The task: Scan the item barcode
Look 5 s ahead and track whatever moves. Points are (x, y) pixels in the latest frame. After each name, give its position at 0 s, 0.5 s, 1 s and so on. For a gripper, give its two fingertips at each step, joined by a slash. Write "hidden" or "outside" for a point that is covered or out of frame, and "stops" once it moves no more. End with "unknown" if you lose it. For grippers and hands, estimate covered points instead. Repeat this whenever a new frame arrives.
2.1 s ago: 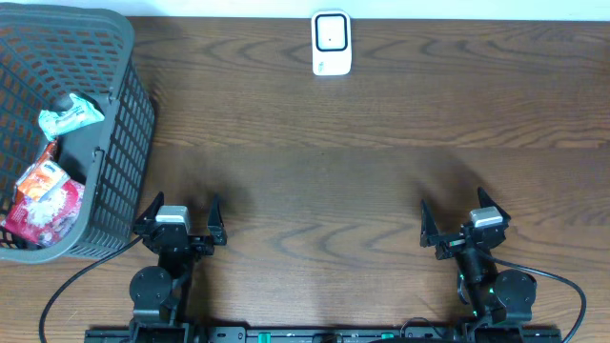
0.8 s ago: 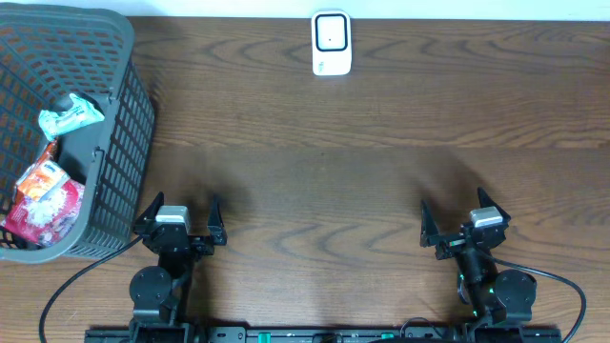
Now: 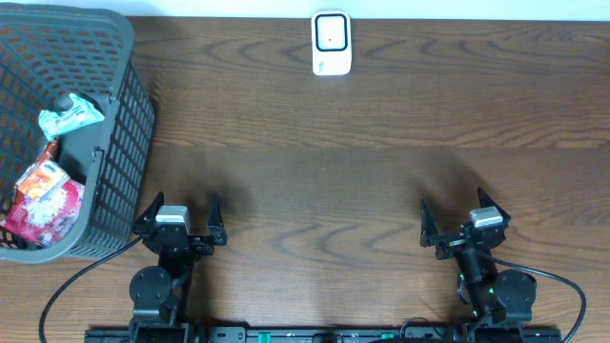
small orange tissue pack: (43, 180) (43, 180) (43, 180) hidden (43, 180) hidden hidden hidden (132, 103) (263, 37) (324, 114)
robot's left gripper: (165, 194)/(215, 196) (166, 193)/(216, 196) (191, 180)/(232, 208) (26, 52)/(98, 27) outside/(21, 107) (23, 174)/(68, 150) (41, 181)/(68, 170) (48, 184)/(50, 182) outside (278, 46)/(281, 45) (330, 112)/(333, 112)

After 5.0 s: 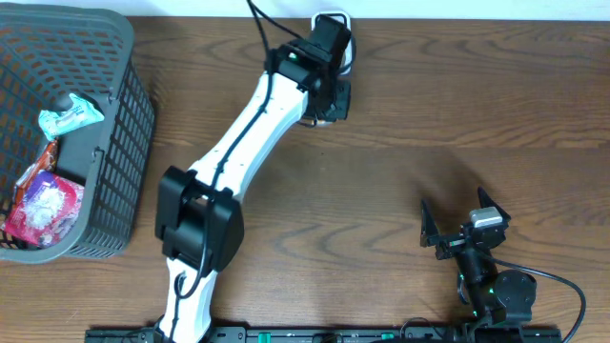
small orange tissue pack: (322, 112) (346, 129) (347, 130) stops
pink and purple pouch: (43, 209) (43, 209) (43, 209) (43, 209) (43, 209) (43, 209) (61, 131) (126, 42) (291, 109) (304, 135) (304, 135)
red-orange snack bar: (35, 172) (35, 172) hidden hidden hidden hidden hidden hidden (63, 162) stops
robot's left gripper: (330, 111)/(333, 111) (322, 116)/(351, 118) (92, 37)/(149, 10) (5, 169)/(45, 126) (35, 212)/(73, 180) (60, 213)/(63, 211) (16, 98)/(19, 93) (168, 41)/(174, 39) (297, 117)/(302, 118) (311, 135)/(339, 139) (128, 20)/(182, 3)

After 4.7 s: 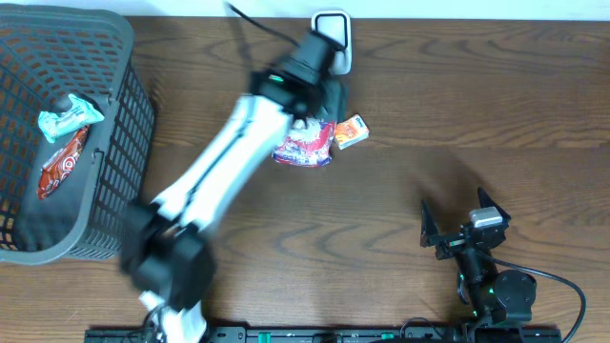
small orange tissue pack: (351, 131) (351, 131) (351, 131) (351, 131) (351, 131) (351, 131) (351, 131) (352, 131) (357, 131) (369, 128) (376, 127)
pink and purple pouch: (304, 135) (304, 135) (304, 135) (304, 135) (304, 135) (304, 135) (304, 135) (306, 135) (313, 135) (324, 133) (330, 132)
red-orange snack bar: (63, 162) (63, 162) (63, 162) (63, 162) (64, 160) (9, 45) (149, 56) (263, 74) (275, 118) (287, 137) (292, 137)
robot's left gripper: (309, 101)/(340, 105) (13, 58)/(64, 25) (4, 145)/(53, 128) (17, 171)/(67, 166) (63, 177)/(65, 176) outside (187, 58)/(188, 57) (239, 109)/(241, 108) (261, 144)/(265, 142) (301, 147)/(305, 145) (130, 46)/(154, 31)

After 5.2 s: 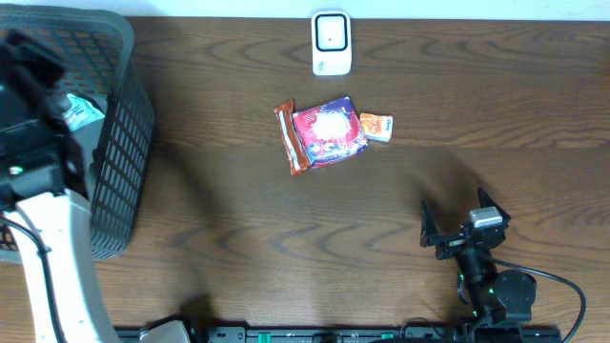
small orange tissue pack: (376, 127) (376, 127) (376, 127) (376, 127) (376, 127) (376, 127) (376, 127) (385, 127) (401, 129) (411, 130) (411, 130)
pink and purple pouch: (330, 132) (330, 132) (330, 132) (330, 132) (330, 132) (330, 132) (330, 132) (339, 135) (355, 139) (364, 142) (364, 142)
teal wipes packet: (71, 118) (71, 118) (71, 118) hidden hidden (39, 21) (203, 97) (279, 132) (296, 139) (313, 142) (322, 140)
robot's left gripper: outside/(14, 30) (18, 104)/(57, 101) (44, 105)/(86, 113) (76, 118)/(79, 119) (40, 89)/(44, 88) (90, 11)/(94, 9) (266, 89)/(270, 88) (290, 127)/(294, 126) (321, 127)/(325, 127) (303, 126)/(343, 119) (199, 121)/(241, 98)

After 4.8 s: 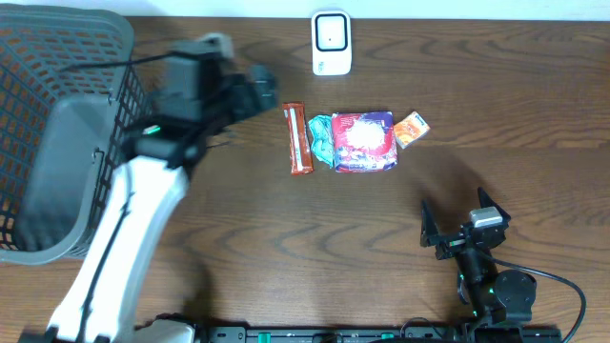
pink and purple pouch: (364, 142) (364, 142) (364, 142) (364, 142) (364, 142) (388, 131) (411, 121) (401, 126) (368, 142) (353, 146) (352, 147)
robot's left gripper: (230, 97)/(273, 80) (197, 136)/(239, 113) stops
robot's right gripper: (424, 201)/(476, 190) (393, 224)/(430, 198) (415, 202)/(457, 175) (402, 138)/(442, 132) (386, 132)/(412, 138) (376, 152)/(381, 154) (430, 120)/(432, 120) (400, 137)/(410, 134) (333, 143)/(370, 133) (361, 115)/(401, 110) (326, 140)/(366, 128)

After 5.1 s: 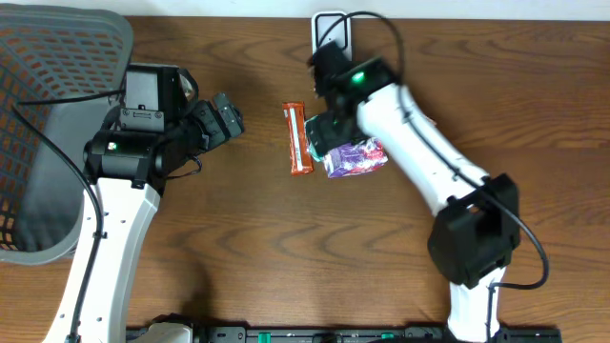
pink and purple pouch: (352, 147) (362, 147) (368, 137) (360, 138) (356, 139) (356, 139) (356, 139) (351, 126) (364, 137) (388, 146) (394, 147)
robot's right gripper: (321, 147)/(362, 132) (345, 157)/(358, 153) (366, 134)/(366, 134) (423, 123)/(423, 123) (398, 137)/(412, 141) (335, 141)/(366, 131) (329, 162)/(364, 148) (351, 148)/(352, 147) (374, 134)/(374, 134) (413, 152)/(428, 166) (405, 147)/(435, 155)

